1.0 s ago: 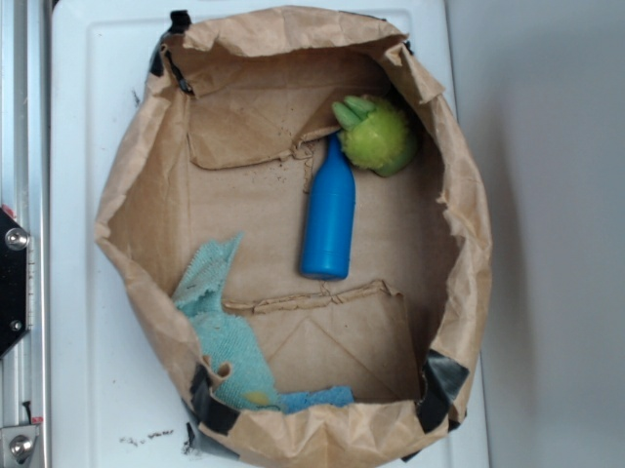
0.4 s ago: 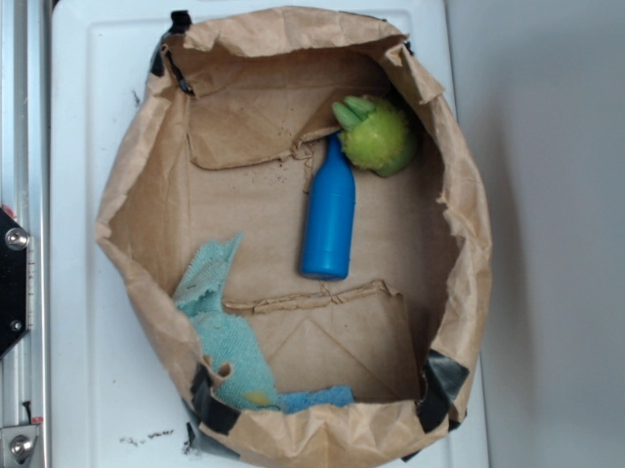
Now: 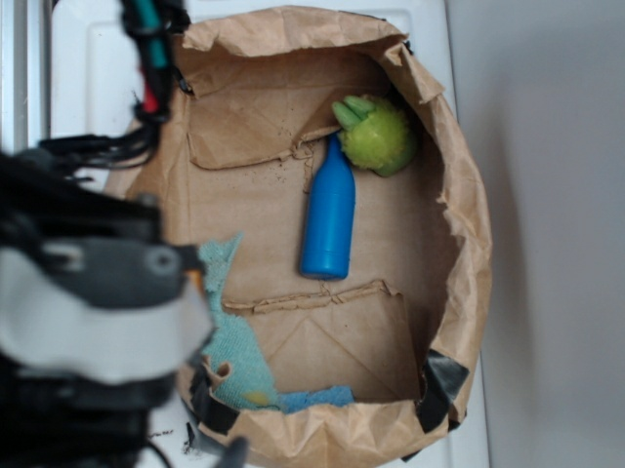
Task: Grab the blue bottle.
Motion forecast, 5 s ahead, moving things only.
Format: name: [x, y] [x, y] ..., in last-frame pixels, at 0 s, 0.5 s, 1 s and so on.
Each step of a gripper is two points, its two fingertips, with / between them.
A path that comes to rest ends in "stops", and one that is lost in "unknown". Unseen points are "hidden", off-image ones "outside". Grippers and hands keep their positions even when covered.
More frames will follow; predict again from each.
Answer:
black robot gripper: [68, 351]/[166, 371] [211, 282]/[304, 318] [264, 254]/[361, 302] [262, 253]/[360, 302] [237, 251]/[333, 299] [211, 250]/[305, 296] [208, 245]/[302, 290] [241, 237]/[334, 279] [273, 229]/[366, 268] [276, 236]/[367, 275] [271, 249]/[361, 288]

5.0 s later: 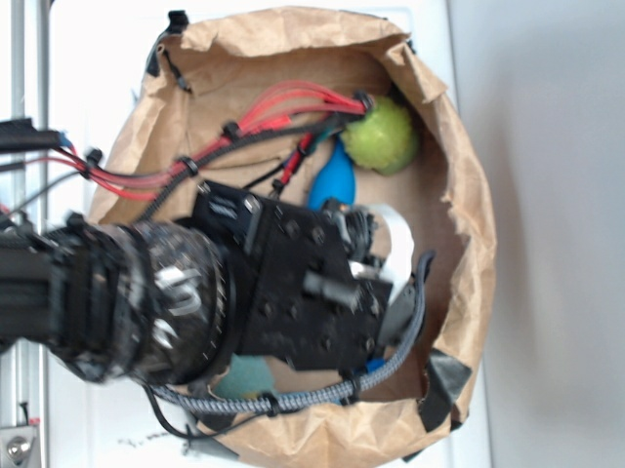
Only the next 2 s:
blue plastic bottle: [329, 213] [337, 212] [338, 210] [302, 207] [280, 206]
black robot gripper: [271, 249]/[361, 288] [302, 249]/[383, 278] [311, 247]/[372, 264] [269, 244]/[326, 262] [244, 242]/[299, 260]

